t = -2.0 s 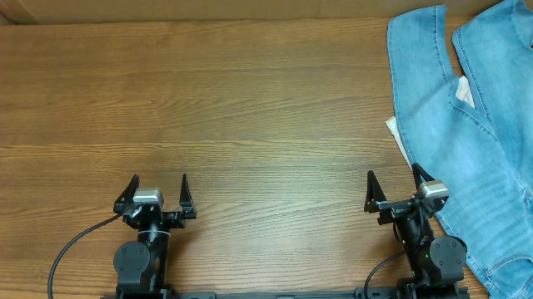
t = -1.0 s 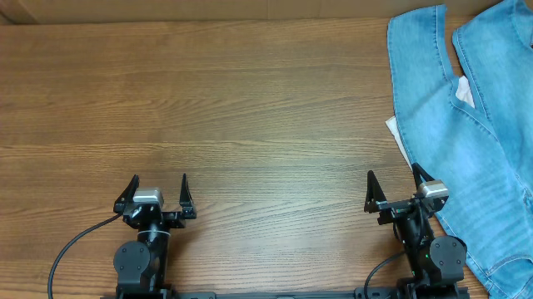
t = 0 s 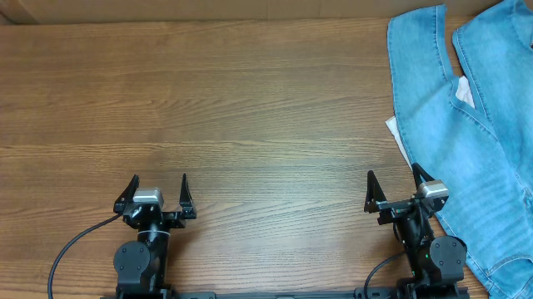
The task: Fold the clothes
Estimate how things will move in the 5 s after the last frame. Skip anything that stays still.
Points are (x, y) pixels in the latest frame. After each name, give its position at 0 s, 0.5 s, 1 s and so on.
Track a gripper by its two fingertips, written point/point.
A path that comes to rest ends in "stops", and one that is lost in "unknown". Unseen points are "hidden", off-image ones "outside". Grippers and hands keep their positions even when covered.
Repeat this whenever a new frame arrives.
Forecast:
blue jeans: (473, 131) (473, 131) (473, 131) (473, 131) (473, 131) (473, 131) (473, 131) (473, 131) (473, 127) (460, 126) (396, 132)
robot's left gripper: (139, 176)/(184, 175) (139, 176)/(185, 175) (136, 176)/(182, 174) (138, 158)/(184, 154) (150, 157)/(193, 153) (150, 157)/(193, 153) (150, 157)/(193, 153) (150, 157)/(193, 153) (150, 157)/(193, 153) (150, 153)/(193, 149) (150, 145)/(193, 143)
robot's right gripper: (370, 172)/(413, 165) (371, 172)/(412, 165) (393, 159)/(437, 162) (402, 125)/(446, 138) (391, 147)/(428, 153) (398, 144)/(422, 148) (401, 142)/(424, 146) (402, 141)/(422, 145) (412, 143)/(412, 143) (375, 78)/(375, 78) (304, 77)/(347, 72)

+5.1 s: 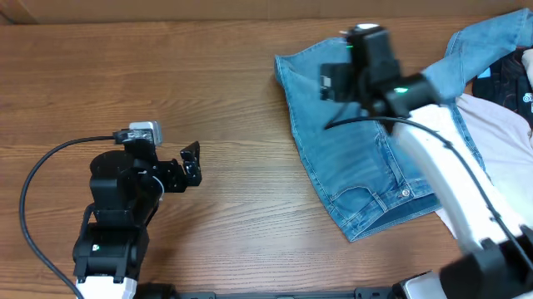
blue jeans: (383, 133) (383, 133) (383, 133) (377, 132) (368, 131) (358, 130) (352, 130) (349, 130) (348, 130) (278, 117) (222, 110)
robot's left gripper: (156, 145)/(199, 144) (256, 152)/(292, 162) (252, 150)/(285, 147) (172, 147)/(206, 135) (170, 149)/(205, 137) (169, 147)/(204, 135) (191, 152)/(226, 148) (223, 172)/(256, 176) (239, 177)/(250, 178) (192, 140)/(193, 140) (100, 147)/(134, 123)
robot's right gripper: (332, 81)/(376, 80) (384, 105)/(429, 117) (377, 140)/(419, 152) (314, 188)/(351, 180) (325, 196)/(343, 191) (307, 167)/(310, 166) (265, 143)/(302, 131) (344, 115)/(387, 121) (349, 116)/(391, 123) stops

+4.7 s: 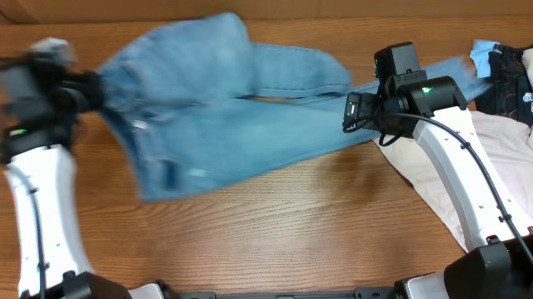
blue jeans: (232, 108) (215, 111) (215, 111) (195, 117) (180, 121) (180, 121) (180, 120) (184, 121) (185, 121) (185, 121) (240, 115)
robot's left gripper: (76, 85)/(98, 75) (107, 177)/(140, 151) (108, 196)/(136, 174) (72, 190)/(73, 189) (70, 171)/(99, 143) (135, 144)/(169, 128) (138, 143)/(173, 129) (138, 142)/(173, 128) (138, 142)/(173, 127) (143, 140)/(178, 126) (145, 136)/(180, 123)
robot's right gripper: (349, 117)/(392, 124) (349, 117)/(392, 124) (350, 117)/(392, 123) (350, 117)/(392, 124) (326, 90)/(365, 88) (307, 88)/(339, 85) (317, 87)/(325, 86) (415, 48)/(423, 50) (363, 56)/(390, 58) (359, 67)/(359, 67) (412, 54)/(437, 65)

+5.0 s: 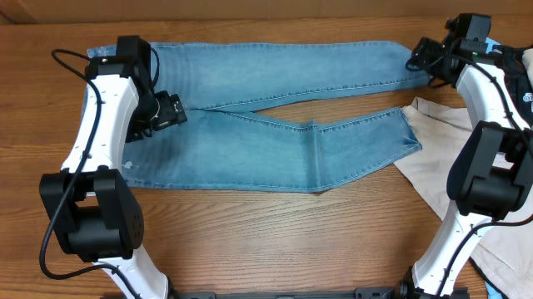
blue jeans: (240, 115) (240, 115) (240, 115) (241, 116) (242, 117) (242, 117) (236, 122) (224, 138) (222, 147) (224, 142) (215, 136)
robot's left gripper: (145, 136)/(180, 123) (128, 149)/(164, 134) (130, 160)/(164, 145) (133, 178)/(167, 164) (99, 196)/(131, 173) (83, 195)/(107, 168) (101, 175)/(101, 175) (49, 200)/(49, 200) (38, 221)/(38, 221) (32, 186)/(32, 186) (38, 160)/(39, 159)
robot's right gripper: (412, 54)/(437, 65) (413, 95)/(444, 109) (394, 141)/(423, 154) (400, 149)/(400, 149) (421, 156)/(421, 157) (421, 156)/(422, 157) (421, 156)/(422, 157) (416, 156)/(416, 156) (456, 158)/(456, 158) (429, 105)/(430, 106) (400, 84)/(401, 85)

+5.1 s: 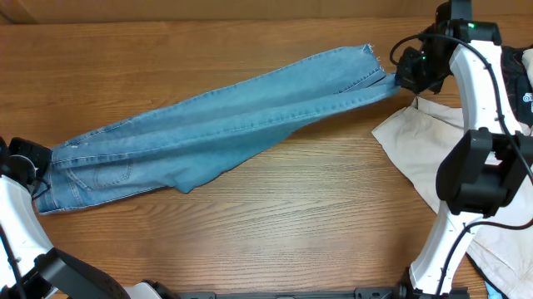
blue jeans: (213, 135) (207, 135) (204, 135) (204, 135) (202, 135) (201, 135) (203, 135) (207, 135) (208, 144) (203, 145) (197, 145)
robot's left gripper: (38, 161)/(38, 160) (33, 166)/(39, 154) (30, 169)/(41, 148) (4, 169)/(25, 146) (26, 160)/(52, 143) (44, 146)/(45, 145) outside/(31, 123) (60, 147)/(61, 146) (52, 187)/(53, 185) (44, 198)/(46, 193) (21, 194)/(33, 163)
robot's right gripper: (398, 83)/(399, 83) (370, 40)/(388, 47) (371, 66)/(391, 72) (372, 78)/(392, 83) (372, 81)/(392, 86) (372, 82)/(392, 87) (372, 84)/(392, 89) (372, 84)/(392, 89) (372, 85)/(392, 90) stops

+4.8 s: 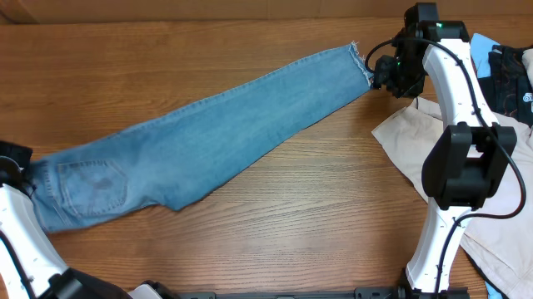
blue jeans: (197, 144) (197, 146) (196, 148) (195, 148) (196, 149) (231, 150) (231, 153) (216, 157) (207, 159) (204, 159) (201, 159)
robot's left gripper: (3, 176)/(12, 152) (20, 190)/(23, 181) (66, 200)/(66, 199) (63, 207)/(67, 200) (69, 214)/(77, 199) (70, 202)/(77, 190) (86, 187)/(96, 173) (93, 189)/(104, 171) (94, 188)/(105, 171) (94, 187)/(105, 170) (93, 190)/(107, 167)
robot's right gripper: (372, 88)/(393, 93) (372, 89)/(393, 95) (372, 82)/(392, 86) (354, 76)/(380, 77) (360, 78)/(361, 78) (407, 105)/(407, 105) (436, 92)/(436, 92) (310, 98)/(310, 98) (246, 140)/(246, 140) (228, 138)/(242, 131) (242, 140)/(258, 131)

